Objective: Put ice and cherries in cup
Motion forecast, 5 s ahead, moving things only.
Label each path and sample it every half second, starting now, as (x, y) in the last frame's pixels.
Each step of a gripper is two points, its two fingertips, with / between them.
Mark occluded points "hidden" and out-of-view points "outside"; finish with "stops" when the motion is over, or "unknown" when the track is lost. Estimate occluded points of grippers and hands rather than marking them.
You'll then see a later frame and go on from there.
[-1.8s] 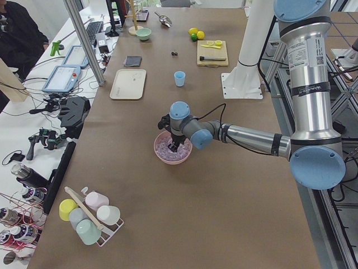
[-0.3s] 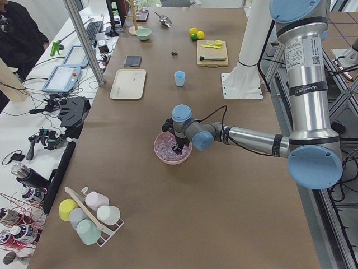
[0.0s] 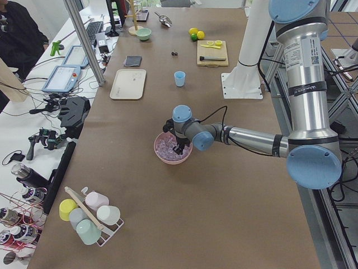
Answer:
clear ice cube: (177, 151) (177, 151) (177, 151) (176, 150) (172, 147) (163, 134) (150, 97) (159, 85) (171, 77) (178, 72) hidden
robot's left gripper: (181, 154)/(187, 147) (182, 154)/(188, 148) (183, 153)/(186, 150) (183, 152)/(186, 149) (180, 148)/(183, 146) (165, 137)/(168, 135) (152, 98)/(154, 95) (167, 72)/(169, 70) (177, 70)/(178, 68) (179, 73)/(180, 71) (176, 76)/(181, 68)

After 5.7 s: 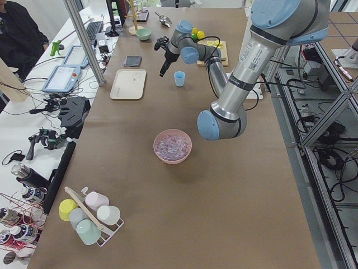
pair of dark cherries: hidden hidden (175, 54) (175, 54) (175, 54) (175, 54) (174, 54) (172, 54) (169, 54) (170, 58) (173, 64)
robot's left gripper: (162, 77)/(167, 69) (147, 89)/(151, 80) (144, 110)/(147, 100) (145, 116)/(147, 105) (144, 116)/(146, 105) (144, 117)/(146, 106) (144, 117)/(146, 106) (144, 116)/(146, 105) (143, 117)/(145, 106) (136, 138)/(140, 125) (134, 157)/(138, 142)
robot's right gripper: (176, 7)/(176, 4) (171, 23)/(170, 19) (171, 38)/(168, 33) (174, 51)/(171, 45) (173, 52)/(172, 47) (173, 53)/(173, 49) (174, 54)/(174, 51) (174, 52)/(174, 52) (169, 52)/(169, 51) (169, 58)/(169, 58) (173, 62)/(173, 62)

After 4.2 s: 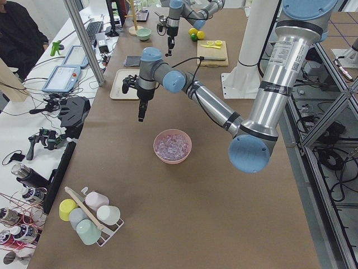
pair of dark cherries: (168, 54) (171, 60) (174, 66) (178, 69) hidden hidden hidden hidden hidden hidden hidden
robot's left gripper: (141, 121)/(143, 110) (134, 147)/(139, 133) (134, 159)/(139, 144) (135, 162)/(139, 146) (136, 164)/(140, 149) (137, 166)/(141, 151) (144, 174)/(148, 157) (154, 191)/(157, 171) (160, 198)/(162, 177) (163, 202)/(164, 181) (161, 204)/(162, 183)
robot's right gripper: (168, 53)/(168, 53) (171, 60)/(171, 60) (174, 64)/(174, 64) (179, 69)/(178, 69) (179, 72)/(179, 72) (180, 73)/(179, 72) (178, 60)/(175, 53) (170, 34)/(167, 28) (169, 14)/(167, 9) (175, 5)/outside (179, 3)/outside

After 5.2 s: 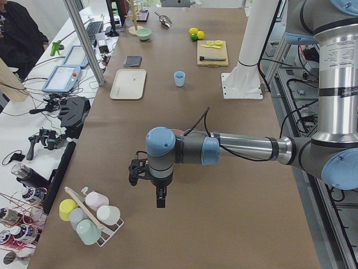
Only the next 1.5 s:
robot's left gripper: (161, 205)/(163, 183) (161, 214)/(163, 192) (159, 215)/(161, 193) (158, 213)/(160, 191)

